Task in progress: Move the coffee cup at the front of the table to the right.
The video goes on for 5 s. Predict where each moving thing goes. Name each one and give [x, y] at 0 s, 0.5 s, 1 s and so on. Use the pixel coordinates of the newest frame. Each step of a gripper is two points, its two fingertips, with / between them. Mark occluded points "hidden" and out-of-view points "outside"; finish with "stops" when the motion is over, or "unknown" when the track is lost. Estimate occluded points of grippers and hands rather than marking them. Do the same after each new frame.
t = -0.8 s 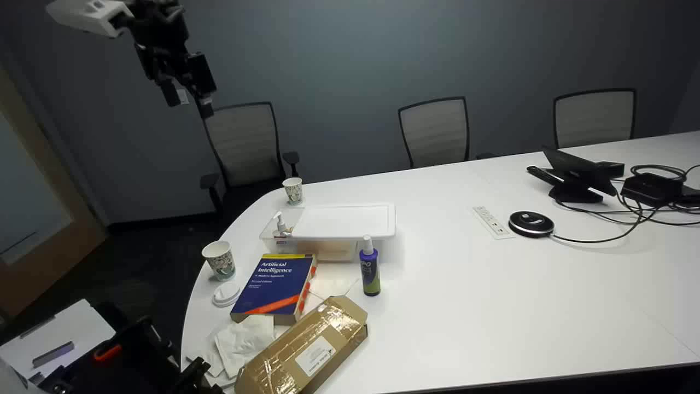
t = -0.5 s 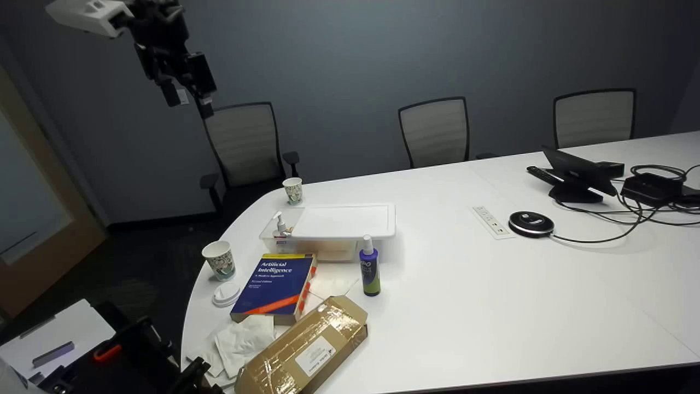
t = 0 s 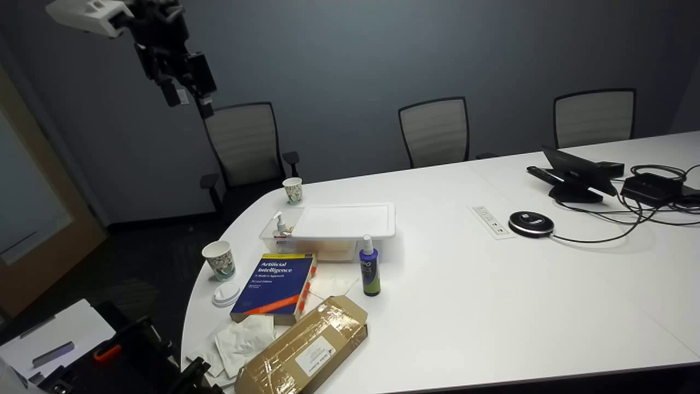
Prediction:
patterned paper coffee cup: [220, 260] [220, 260] [220, 260] [220, 260] [220, 260] [220, 260] [221, 260] [233, 254] [251, 231] [273, 214] [312, 217]
gripper: [209, 115]/[178, 104] [203, 144]/[175, 134] [196, 189]/[173, 181] [213, 225]/[191, 215] [229, 251]/[209, 241] [237, 264]/[218, 255] [238, 264]/[230, 260] [242, 257]/[242, 256] [251, 232]/[251, 232] [283, 216]/[283, 216] [320, 219]/[319, 218]

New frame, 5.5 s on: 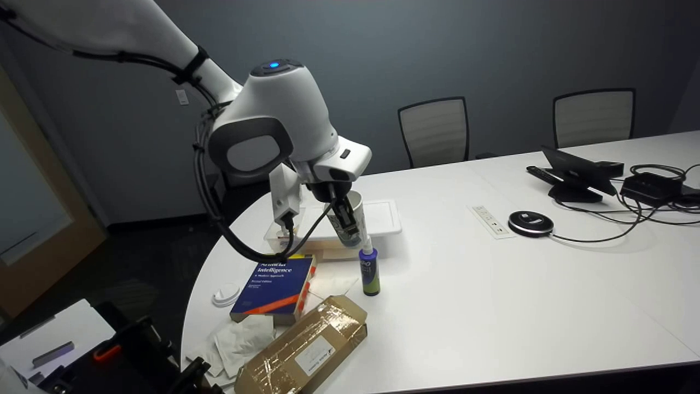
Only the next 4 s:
patterned paper coffee cup: [348, 219] [378, 239] [382, 278] [381, 308] [380, 335] [380, 340] stops
gripper: [353, 231]/[353, 231] [387, 252]/[386, 252] [393, 297]/[393, 296] [388, 338]/[387, 337] [387, 356]/[387, 356] [384, 360]/[384, 359] [392, 371]/[386, 347] [393, 331]/[380, 293] [361, 269]/[346, 240]

